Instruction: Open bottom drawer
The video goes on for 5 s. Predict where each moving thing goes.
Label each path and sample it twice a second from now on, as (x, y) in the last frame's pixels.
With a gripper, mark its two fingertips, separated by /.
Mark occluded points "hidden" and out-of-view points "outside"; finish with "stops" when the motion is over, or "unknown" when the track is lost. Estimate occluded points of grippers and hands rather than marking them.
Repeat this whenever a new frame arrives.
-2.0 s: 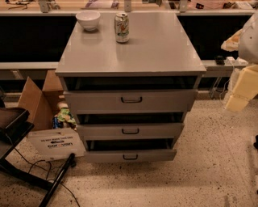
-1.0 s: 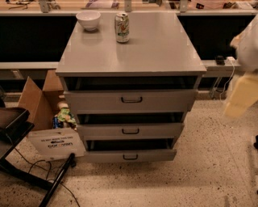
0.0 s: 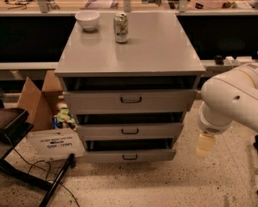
robot gripper with yellow fingers: (201, 156)/(206, 100) (193, 158)/(197, 108) (181, 163)/(185, 119) (167, 170)/(171, 133) (160, 173)/(164, 140) (158, 175)/(163, 142) (153, 182)/(157, 148) (151, 183)/(154, 151) (150, 180)/(152, 149) (150, 175)/(151, 146) (150, 172)/(151, 150)

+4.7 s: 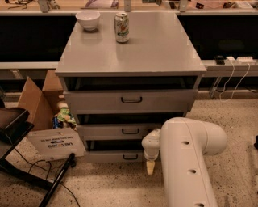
grey drawer with black handle: (129, 137) (129, 138) (130, 143) (130, 148) (130, 150) stops
robot gripper with yellow fingers: (150, 174)/(151, 146) (151, 171)/(151, 153) (151, 170)/(152, 161) (152, 171)/(152, 168) (154, 173)/(154, 170) (154, 174)/(154, 171) (154, 174)/(154, 171) (154, 175)/(154, 171) (154, 175)/(154, 171) (155, 184)/(154, 161) (157, 190)/(155, 161)

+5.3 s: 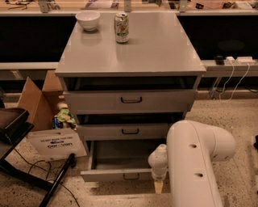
grey drawer with black handle: (130, 151) (130, 156) (130, 162) (130, 164) (131, 165) (131, 167) (131, 168) (131, 169) (131, 171) (131, 172) (131, 173)
robot gripper with yellow fingers: (158, 193)/(157, 166) (160, 192)/(159, 179) (161, 191)/(161, 186) (162, 194)/(162, 190) (163, 195)/(162, 191) (163, 197)/(163, 192) (164, 199)/(163, 194) (164, 200)/(163, 195) (165, 203)/(164, 198) (165, 204)/(165, 199) (165, 205)/(165, 201)

